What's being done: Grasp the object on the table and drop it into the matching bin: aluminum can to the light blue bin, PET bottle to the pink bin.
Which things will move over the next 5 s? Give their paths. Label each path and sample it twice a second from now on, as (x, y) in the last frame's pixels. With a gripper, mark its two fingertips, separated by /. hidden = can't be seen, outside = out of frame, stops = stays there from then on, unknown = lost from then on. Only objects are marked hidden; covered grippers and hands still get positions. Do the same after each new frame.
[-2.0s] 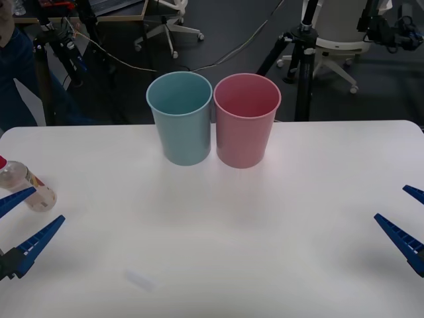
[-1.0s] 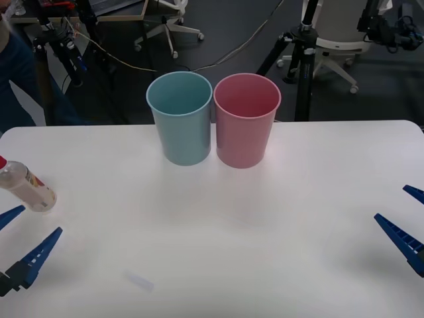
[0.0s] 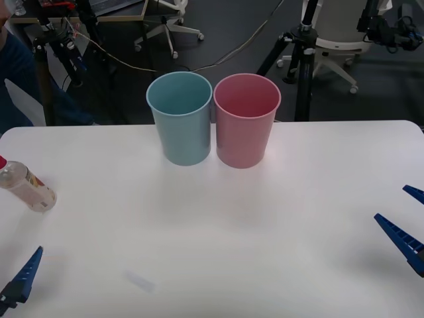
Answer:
clear PET bottle with red cap: (26, 185) (26, 185) (26, 185) (26, 185) (26, 185) (26, 183) (24, 177) (27, 187) (29, 196) (42, 204) (62, 206)
robot's left gripper: (38, 250)/outside (34, 229)/outside (41, 202)/(1, 199) (37, 186)/outside (37, 170)/outside (36, 164)/(7, 167) (24, 164)/(17, 165) (25, 166)/(18, 167) (29, 183)/(22, 182) (55, 193)/(48, 189) (75, 198)/(69, 192)

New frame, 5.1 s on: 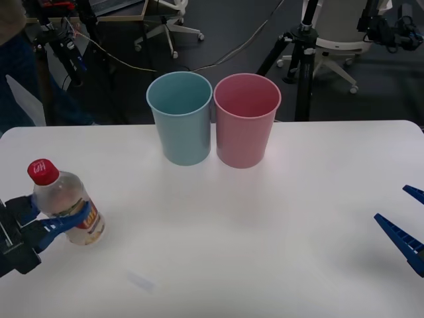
clear PET bottle with red cap: (68, 205) (97, 185) (138, 143) (184, 98) (209, 70) (232, 44) (249, 43) (254, 47) (253, 72) (249, 108) (246, 134)
robot's left gripper: (85, 197)/(79, 189) (115, 180)/(110, 171) (158, 140)/(153, 131) (205, 92)/(201, 85) (228, 52)/(223, 46) (251, 28)/(245, 24) (266, 34)/(260, 30) (269, 37)/(262, 33) (273, 43)/(266, 39) (288, 42)/(254, 26) (291, 42)/(253, 24)

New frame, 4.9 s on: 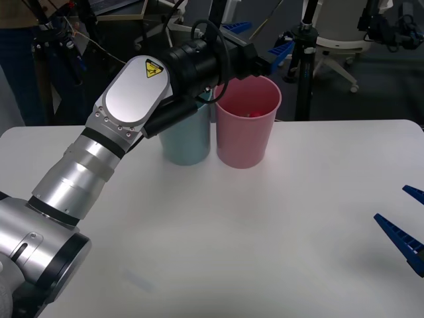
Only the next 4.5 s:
robot's left gripper: (291, 42)/(253, 24) (289, 40)/(252, 23) (266, 52)/(236, 29) (229, 62)/(204, 34) (182, 79)/(159, 49) (142, 94)/(118, 65) (115, 120)/(90, 93) (92, 157)/(62, 129) (88, 187)/(59, 160) (82, 201)/(52, 174)

